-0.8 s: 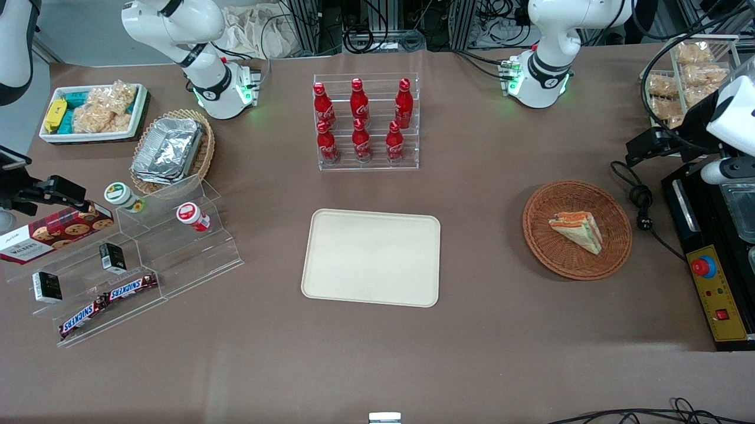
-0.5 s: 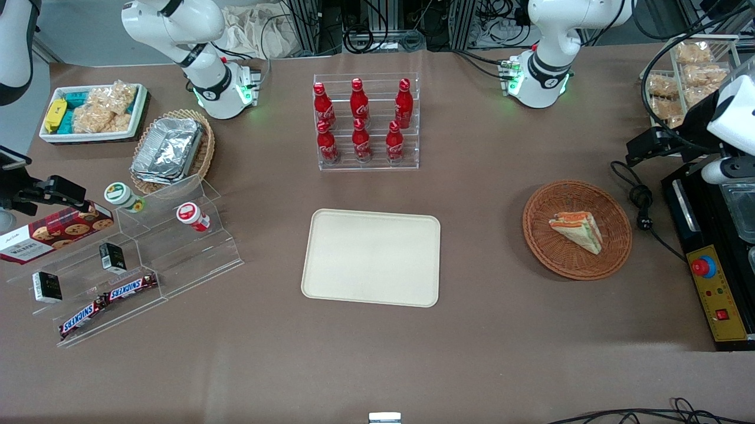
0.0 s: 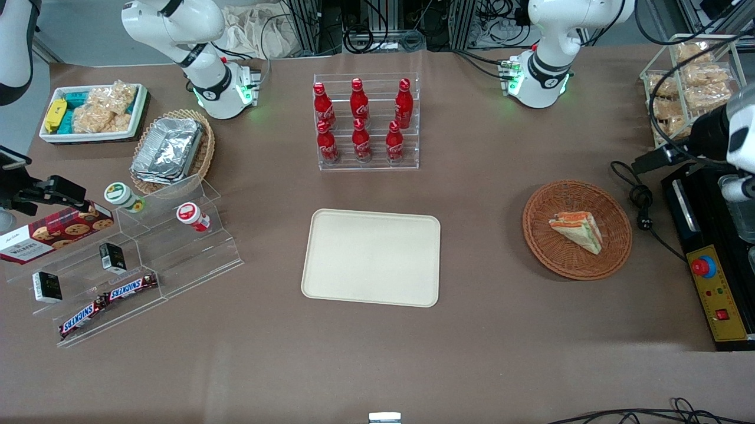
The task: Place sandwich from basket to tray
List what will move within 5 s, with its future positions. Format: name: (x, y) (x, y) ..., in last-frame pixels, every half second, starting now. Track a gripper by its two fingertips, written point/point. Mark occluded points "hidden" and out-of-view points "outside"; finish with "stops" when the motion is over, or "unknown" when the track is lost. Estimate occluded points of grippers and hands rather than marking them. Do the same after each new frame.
wrapped triangular sandwich: (578, 231) (578, 231) (578, 231) (578, 231) (598, 218) (551, 216) (481, 231) (432, 246) (415, 258) stops
gripper: (639, 178)/(680, 161) (621, 220)/(645, 193) (587, 238)/(600, 210) (578, 241)/(586, 220) (596, 222)/(603, 214) (552, 209)/(560, 207) (475, 221)/(483, 220) (420, 237)/(427, 238) (414, 252)/(421, 253) (414, 256)/(445, 256) (502, 237)/(542, 231)

